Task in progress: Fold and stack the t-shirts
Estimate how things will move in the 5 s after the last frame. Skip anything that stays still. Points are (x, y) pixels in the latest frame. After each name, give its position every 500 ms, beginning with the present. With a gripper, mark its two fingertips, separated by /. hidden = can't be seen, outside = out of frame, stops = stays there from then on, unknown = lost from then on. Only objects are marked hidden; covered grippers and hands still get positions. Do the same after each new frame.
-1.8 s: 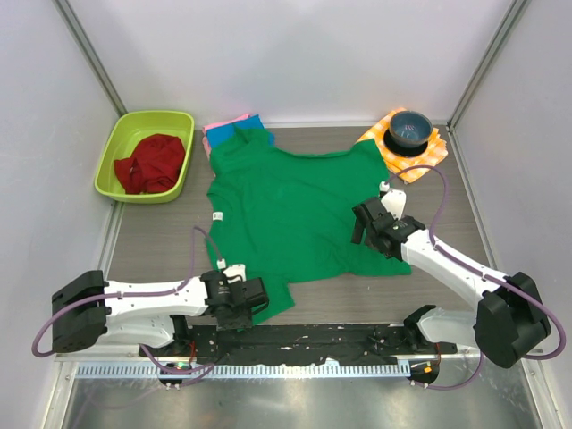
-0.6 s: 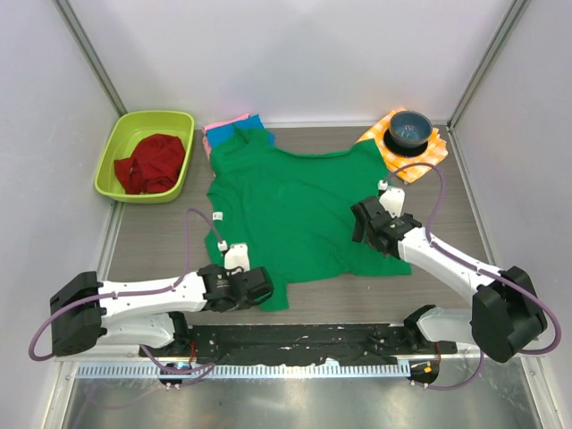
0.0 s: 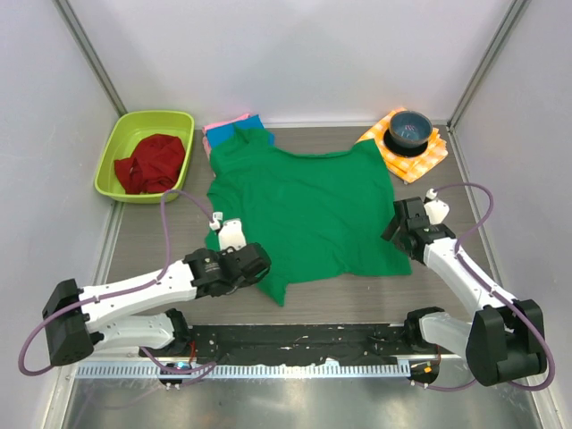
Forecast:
green t-shirt: (295, 214) (295, 213) (295, 212) (295, 211) (295, 210) (295, 207) (295, 202) (293, 193) stops
robot's left gripper: (248, 272)/(248, 272) (237, 270)/(237, 270) (224, 267)/(224, 267) (219, 267)/(219, 267) (214, 269)/(214, 269) (211, 269)/(211, 269) (213, 246)/(213, 246) (203, 225)/(203, 225) (204, 209)/(204, 209) (218, 202)/(218, 202) (224, 185)/(224, 185)
robot's right gripper: (392, 237)/(417, 253) (391, 253)/(413, 269) (396, 262)/(416, 278) (398, 262)/(412, 274) (398, 267)/(409, 277) (403, 270)/(403, 270) (404, 233)/(404, 233) (402, 220)/(402, 220) (400, 211)/(400, 211) (389, 203)/(389, 203) (384, 197)/(384, 197)

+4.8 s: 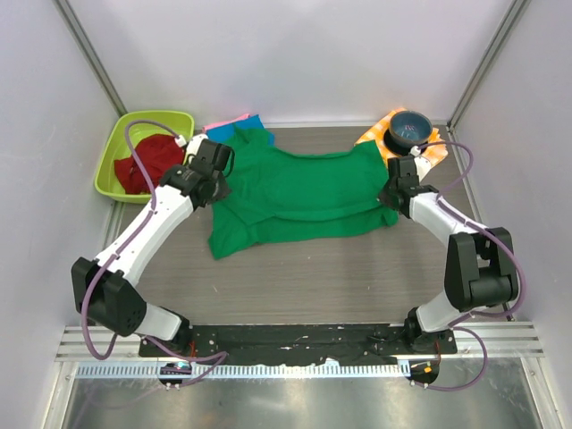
robot's left gripper: (218, 193)/(218, 193) (240, 179)/(240, 179) (249, 173)/(249, 173) (217, 203)/(245, 193) (233, 240)/(262, 231) (232, 231)/(260, 221) (224, 233)/(248, 218) (222, 230)/(245, 214) (222, 230)/(245, 214) (222, 230)/(244, 214) (216, 232)/(237, 215)
robot's right gripper: (386, 198)/(386, 198) (383, 194)/(383, 194) (380, 193)/(380, 193) (367, 181)/(384, 189) (346, 178)/(374, 186) (340, 199)/(367, 205) (352, 204)/(377, 214) (366, 206)/(389, 219) (355, 198)/(378, 210) (355, 206)/(378, 217) (377, 210)/(401, 222)

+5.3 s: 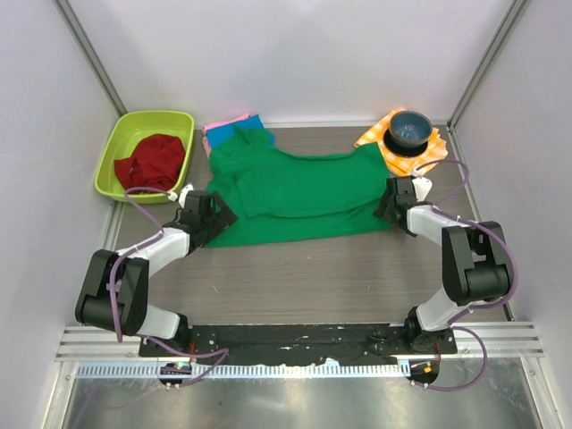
green t-shirt: (290, 193) (290, 194) (289, 196) (289, 196) (289, 197) (287, 206) stops
robot's left gripper: (213, 234)/(234, 217) (202, 248)/(224, 229) (203, 239)/(224, 219) (225, 233)/(247, 215) (226, 243)/(251, 229) (219, 264)/(245, 251) (218, 260)/(246, 247) (187, 232)/(212, 211) (177, 254)/(196, 229) (180, 251)/(198, 226) (182, 251)/(200, 225)
robot's right gripper: (384, 215)/(409, 227) (394, 221)/(419, 234) (367, 209)/(392, 220) (354, 209)/(377, 218) (351, 220)/(374, 229) (358, 249)/(382, 259) (346, 239)/(372, 244) (279, 220)/(300, 211) (240, 234)/(255, 217) (242, 241)/(252, 225) (246, 233)/(250, 228)

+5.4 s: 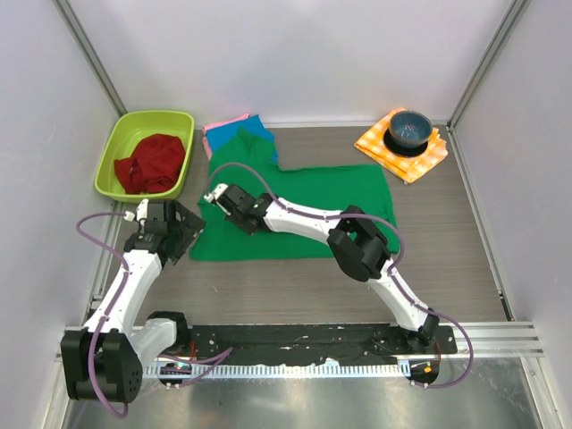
green t-shirt: (287, 206) (287, 206) (288, 205) (288, 205) (288, 205) (283, 209) (278, 215) (277, 216) (277, 216) (279, 222) (287, 240)
robot's left gripper: (183, 250)/(202, 225) (184, 249)/(202, 225) (184, 249)/(202, 225) (201, 241)/(223, 220) (219, 238)/(242, 221) (208, 253)/(231, 235) (193, 274)/(216, 254) (196, 256)/(219, 235) (199, 254)/(222, 233) (198, 251)/(220, 231) (198, 256)/(221, 236)
robot's right gripper: (251, 223)/(252, 222) (268, 204)/(268, 204) (267, 208)/(291, 194) (296, 193)/(327, 184) (336, 205)/(368, 204) (340, 213)/(372, 213) (341, 228)/(373, 229) (336, 248)/(366, 247) (337, 253)/(367, 255) (335, 270)/(366, 274) (341, 302)/(374, 304)

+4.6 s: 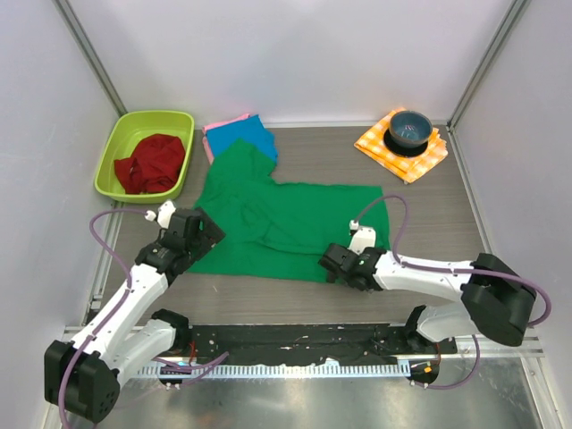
green t-shirt: (280, 223) (289, 243) (289, 243) (287, 248) (286, 254) stops
robot's left gripper: (197, 252)/(220, 231) (202, 259)/(225, 239) (223, 265)/(248, 251) (221, 278)/(246, 264) (218, 296)/(242, 281) (223, 271)/(252, 258) (228, 198)/(254, 184) (224, 167)/(247, 156) (232, 170)/(252, 160) (232, 178)/(252, 170) (237, 181)/(258, 174)
robot's right gripper: (337, 276)/(368, 281) (342, 302)/(375, 303) (335, 262)/(369, 266) (339, 250)/(374, 253) (345, 244)/(379, 247) (344, 228)/(377, 233) (352, 187)/(380, 197) (358, 181)/(385, 192) (356, 183)/(382, 193) (366, 199)/(392, 210) (379, 207)/(400, 218)

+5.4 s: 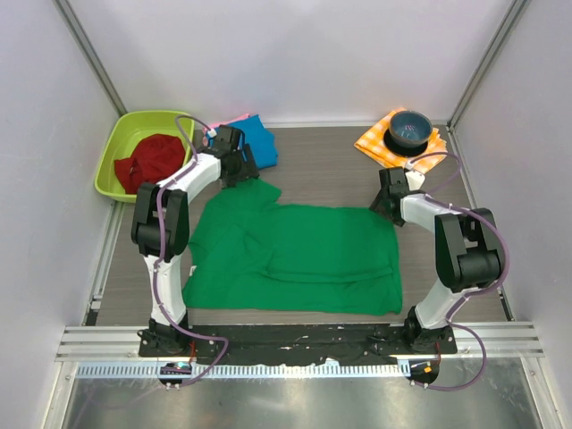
robot's left gripper: (236, 185)/(257, 177) (235, 185)/(256, 178) (232, 183)/(251, 175) (233, 182)/(251, 176) (234, 177)/(250, 172) (236, 175)/(247, 172) (237, 177)/(242, 176) (236, 177)/(242, 176) (236, 180)/(247, 176) (241, 177)/(242, 177) (238, 188)/(238, 188)
robot's right gripper: (379, 210)/(394, 219) (384, 210)/(384, 210) (383, 209)/(384, 210) (382, 209)/(382, 210) (381, 209)/(381, 209) (381, 209)/(381, 209) (378, 209)/(379, 209) (378, 209)/(378, 209) (376, 209)/(377, 209) (376, 209)/(376, 209) (373, 214)/(373, 214)

